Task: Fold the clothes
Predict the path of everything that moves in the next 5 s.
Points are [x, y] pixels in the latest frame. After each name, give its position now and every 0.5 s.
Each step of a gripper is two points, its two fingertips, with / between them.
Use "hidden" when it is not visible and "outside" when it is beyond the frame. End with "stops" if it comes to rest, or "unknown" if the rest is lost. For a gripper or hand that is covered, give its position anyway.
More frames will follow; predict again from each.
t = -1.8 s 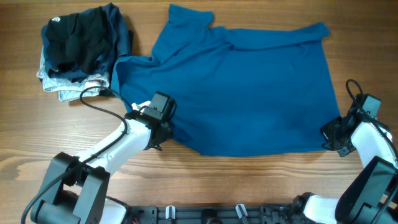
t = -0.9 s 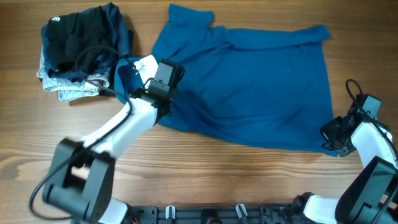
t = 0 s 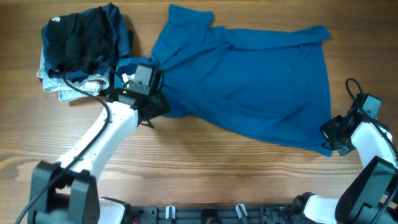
blue polo shirt: [239, 78] [239, 78] [239, 78] [239, 78] [239, 78] [237, 77] [226, 82] [214, 89] [221, 88] [224, 91] [224, 91]
robot's left gripper: [137, 112]/[161, 104] [145, 112]/[165, 105] [150, 105]/[158, 102] [152, 99]/[153, 99] [151, 100]/[152, 100] [150, 104]/[151, 104] [133, 94]/[133, 94] [121, 106]/[121, 106] [135, 81]/[135, 81] [144, 74]/[144, 74] [146, 75]/[146, 75]
robot's right gripper: [330, 138]/[330, 138] [330, 138]/[330, 138] [329, 137]/[330, 138] [325, 136]/[329, 142] [313, 139]/[328, 158] [318, 146]/[318, 146] [344, 111]/[344, 111] [361, 117]/[361, 117] [356, 112]/[356, 112] [345, 109]/[346, 109] [341, 109]/[341, 109]

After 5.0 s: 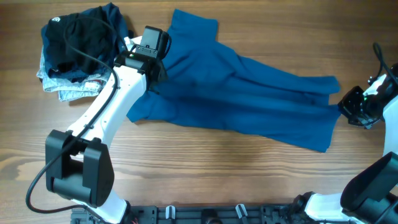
robot's left gripper: [146, 75]/[146, 75] [135, 81]/[157, 74] [138, 42]/[169, 38] [162, 7]/[191, 13] [162, 11]/[188, 17] [169, 14]/[191, 19] [181, 19]/[184, 19] outside [178, 4]/[178, 4] [177, 6]/[177, 6] [172, 12]/[172, 12]
robot's right gripper: [341, 109]/[341, 109] [333, 102]/[347, 117] [342, 90]/[357, 105] [329, 76]/[347, 87] [325, 79]/[343, 90] [325, 79]/[343, 90] [325, 80]/[343, 91] [327, 74]/[345, 85] [320, 77]/[335, 86] [326, 70]/[340, 77] [323, 67]/[336, 72]

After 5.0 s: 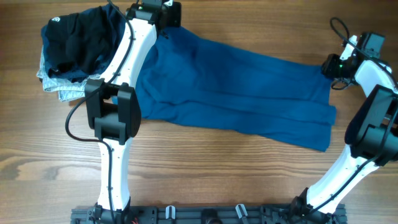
blue polo shirt: [223, 90] [223, 90] [223, 93] [223, 96] [225, 102] [224, 106] [223, 106] [224, 104] [228, 99] [232, 94] [242, 92]
robot's left gripper: [171, 12]/[171, 12] [169, 16]/[169, 16] [163, 11]/[163, 11] [150, 28]/[151, 28] [145, 61]/[145, 61] [143, 71]/[143, 71] [129, 82]/[157, 86] [114, 56]/[146, 57] [114, 53]/[146, 53] [114, 51]/[146, 51] [119, 46]/[150, 45]
robot's right gripper: [322, 66]/[335, 71] [324, 70]/[324, 70] [330, 61]/[330, 61] [339, 80]/[339, 80] [340, 89]/[340, 89] [331, 109]/[331, 110] [330, 107]/[347, 124] [322, 112]/[340, 127] [319, 117]/[319, 117] [339, 85]/[340, 86] [335, 70]/[336, 71]

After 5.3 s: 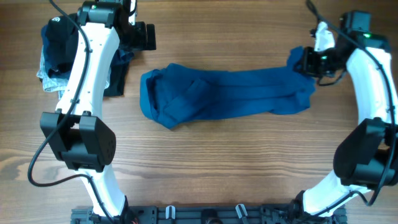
blue polo shirt: [226, 92] [217, 93] [214, 93] [213, 93] [213, 93] [213, 93] [213, 93] [213, 93] [213, 93] [210, 93] [196, 90]
robot's left gripper: [119, 45]/[151, 44] [119, 44]/[151, 44] [119, 44]/[151, 44] [119, 44]/[151, 44] [119, 44]/[151, 43] [119, 44]/[151, 43] [119, 46]/[151, 46] [128, 86]/[154, 79] [141, 102]/[156, 98] [145, 96]/[145, 96] [127, 82]/[127, 82]
robot's right gripper: [294, 68]/[295, 68] [258, 68]/[259, 68] [239, 74]/[247, 74] [239, 84]/[251, 83] [251, 95]/[253, 95] [226, 101]/[234, 99] [228, 88]/[241, 86] [264, 66]/[284, 67] stops

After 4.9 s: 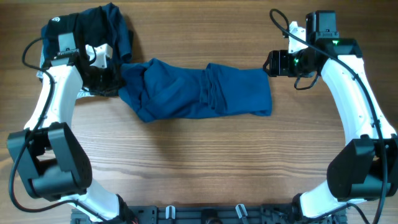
blue polo shirt: [193, 91] [207, 87] [210, 88] [215, 88] [221, 87] [227, 87] stops
robot's left gripper: [126, 83]/[126, 83] [171, 55]/[171, 55] [177, 55]/[177, 55] [177, 55]/[177, 55] [210, 53]/[210, 53] [265, 68]/[277, 80] [229, 45]/[256, 60] [164, 51]/[193, 54] [163, 53]/[193, 56] stops
robot's right gripper: [265, 68]/[286, 68] [267, 77]/[267, 77] [265, 85]/[265, 85] [265, 92]/[265, 92] [260, 94]/[260, 94] [258, 93]/[258, 94] [277, 82]/[279, 84] [248, 87]/[260, 93] [247, 91]/[259, 97] [259, 99]/[260, 99] [274, 101]/[274, 101]

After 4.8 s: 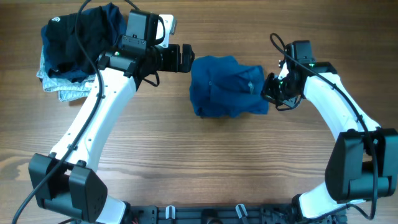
blue polo shirt: [227, 88] [227, 88] [227, 88] [227, 88] [227, 88] [227, 88] [228, 85] [229, 82] [231, 77] [230, 75] [228, 75]
robot's left gripper: [163, 53]/[193, 56] [163, 55]/[192, 58] [169, 69]/[198, 72] [207, 74]/[207, 74] [246, 83]/[246, 83] [235, 78]/[235, 78] [214, 117]/[214, 117] [200, 116]/[206, 116] [191, 62]/[197, 60] [170, 52]/[199, 58] [234, 88]/[249, 112]
robot's right gripper: [265, 98]/[265, 98] [264, 84]/[278, 90] [266, 79]/[281, 86] [275, 80]/[279, 82] [275, 80]/[279, 82] [279, 64]/[287, 67] [295, 65]/[305, 71] [294, 65]/[306, 71] [293, 69]/[305, 76] [292, 67]/[307, 75] [292, 66]/[307, 74]

